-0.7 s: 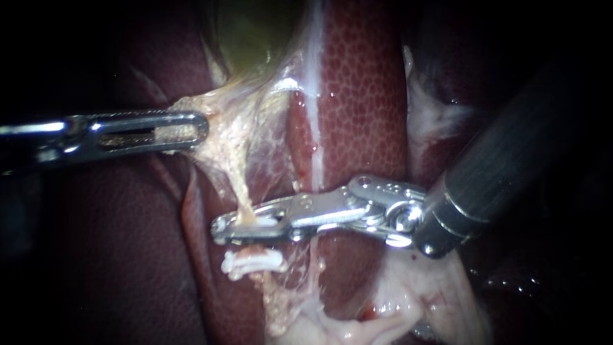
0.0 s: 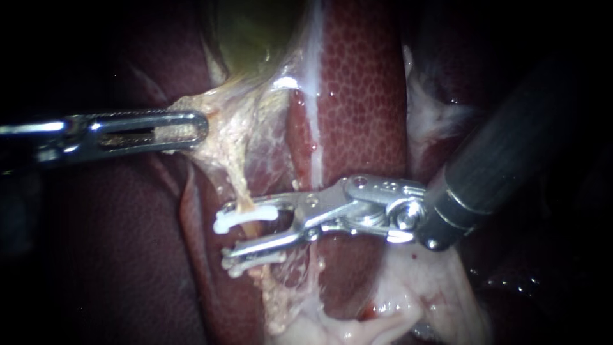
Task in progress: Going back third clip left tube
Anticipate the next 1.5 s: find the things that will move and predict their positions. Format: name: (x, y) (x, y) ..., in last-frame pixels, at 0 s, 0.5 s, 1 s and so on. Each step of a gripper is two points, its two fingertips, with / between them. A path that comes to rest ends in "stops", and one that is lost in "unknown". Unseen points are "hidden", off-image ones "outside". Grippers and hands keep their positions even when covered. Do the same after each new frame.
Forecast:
right gripper: (221, 210)/(225, 257) (258, 189)/(259, 240) (315, 177)/(324, 237) (356, 163)/(368, 224)

